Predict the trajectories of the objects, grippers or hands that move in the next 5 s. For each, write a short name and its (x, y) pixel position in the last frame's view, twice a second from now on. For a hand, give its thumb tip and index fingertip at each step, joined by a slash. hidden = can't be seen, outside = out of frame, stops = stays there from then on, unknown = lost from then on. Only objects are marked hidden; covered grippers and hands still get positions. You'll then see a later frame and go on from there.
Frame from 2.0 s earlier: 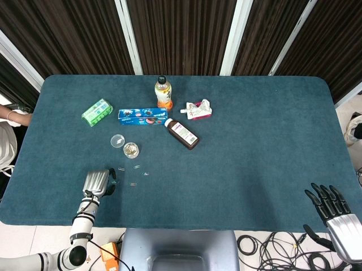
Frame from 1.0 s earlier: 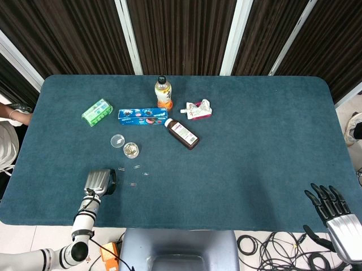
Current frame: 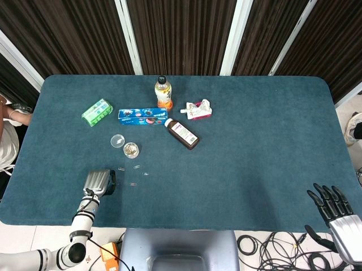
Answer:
small metal paper clip: (115, 183) (113, 168) (119, 153) (127, 149) (130, 149) hidden hidden hidden hidden hidden hidden
left robot hand: (114, 185)/(114, 182) (112, 169)/(111, 167) (118, 154)/(117, 152) (126, 150)/(125, 148) (129, 149)/(129, 147) (132, 150)/(133, 139) (135, 168)/(138, 159) (132, 183)/(134, 176) (132, 186)/(134, 180) (134, 186)/(135, 182) (136, 186)/(136, 183)
right robot hand: (306, 226)/(308, 191) (307, 225)/(310, 190) (310, 225)/(313, 190) (312, 225)/(317, 190) (313, 225)/(317, 190) (313, 226)/(317, 190) (312, 227)/(316, 192) (311, 229)/(315, 194) (312, 232)/(315, 196) (314, 232)/(318, 196) (317, 233)/(322, 197)

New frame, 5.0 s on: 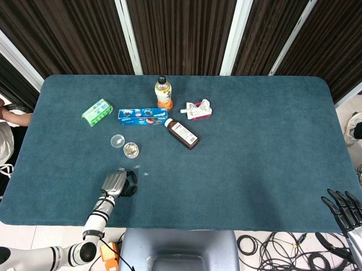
small metal paper clip: (133, 184) (133, 184) (133, 185) (133, 186) (131, 185) (126, 181) (119, 158) (124, 147) (129, 148) (130, 148) hidden
left robot hand: (136, 186)/(136, 183) (133, 186)/(132, 183) (133, 186)/(132, 183) (133, 187)/(132, 185) (131, 187)/(130, 184) (125, 182)/(124, 180) (119, 159)/(118, 157) (123, 148)/(122, 146) (128, 150)/(128, 146) (129, 152)/(130, 144) (109, 170)/(108, 150)

